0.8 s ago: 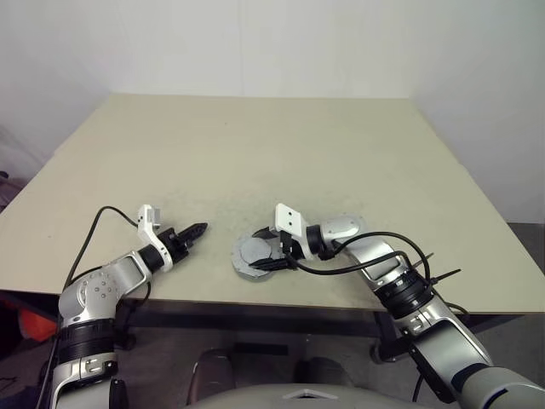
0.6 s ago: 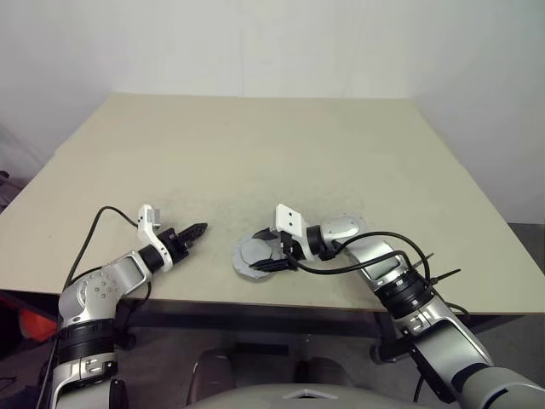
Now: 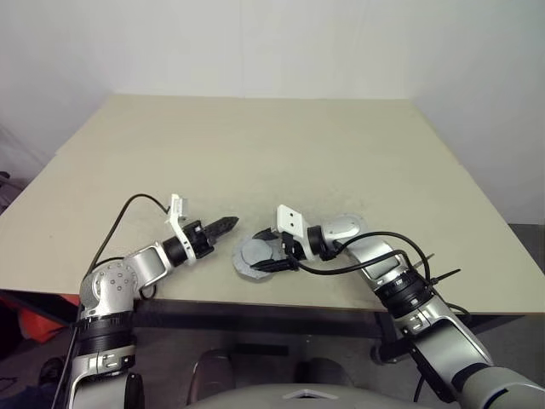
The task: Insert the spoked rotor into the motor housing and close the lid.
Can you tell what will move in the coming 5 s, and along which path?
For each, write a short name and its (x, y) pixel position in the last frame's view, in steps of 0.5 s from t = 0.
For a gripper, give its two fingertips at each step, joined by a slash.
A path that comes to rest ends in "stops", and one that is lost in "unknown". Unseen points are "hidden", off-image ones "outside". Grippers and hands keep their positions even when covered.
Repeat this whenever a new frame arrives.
left gripper: (239, 218)/(235, 224) (244, 245)/(239, 250) (241, 248)/(238, 252) (244, 245)/(240, 251) (238, 238)/(234, 243) (229, 213)/(225, 220) (242, 252)/(238, 256) (243, 253)/(238, 257) (242, 251)/(238, 256) (242, 249)/(238, 254) (238, 247)/(234, 252)
right gripper: (250, 267)/(252, 238) (250, 266)/(252, 238) (250, 265)/(253, 237) (260, 233)/(269, 209) (290, 243)/(295, 244) (289, 248)/(296, 251) (292, 262)/(298, 262) (272, 247)/(281, 254) (267, 251)/(278, 259) (261, 247)/(273, 258) (255, 245)/(268, 256)

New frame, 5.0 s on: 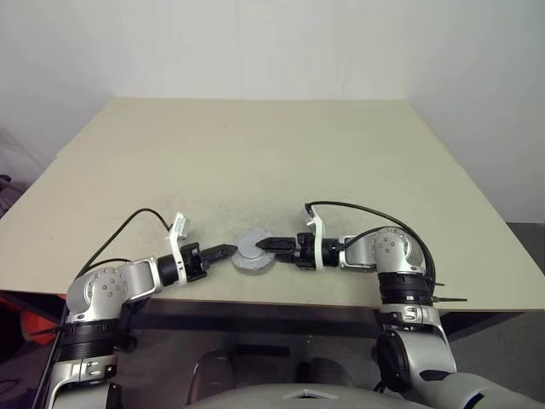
grey round motor housing with lid: (253, 251) (246, 248) (241, 233) (230, 207) (222, 192) (218, 196) (216, 199) (173, 204) (153, 211) (148, 214) (147, 215)
left gripper: (238, 247)/(234, 252) (230, 241)/(227, 246) (224, 228)/(221, 234) (210, 198)/(209, 210) (205, 181)/(206, 203) (223, 181)/(218, 203) (216, 184)/(214, 202) (170, 190)/(173, 208) (136, 191)/(139, 210) (121, 185)/(127, 193) (180, 185)/(203, 187)
right gripper: (255, 245)/(268, 256) (255, 245)/(266, 253) (252, 231)/(261, 240) (242, 204)/(250, 215) (236, 189)/(243, 201) (230, 193)/(239, 204) (231, 192)/(240, 204) (244, 179)/(255, 193) (244, 183)/(255, 196) (248, 187)/(262, 194) (287, 185)/(305, 177)

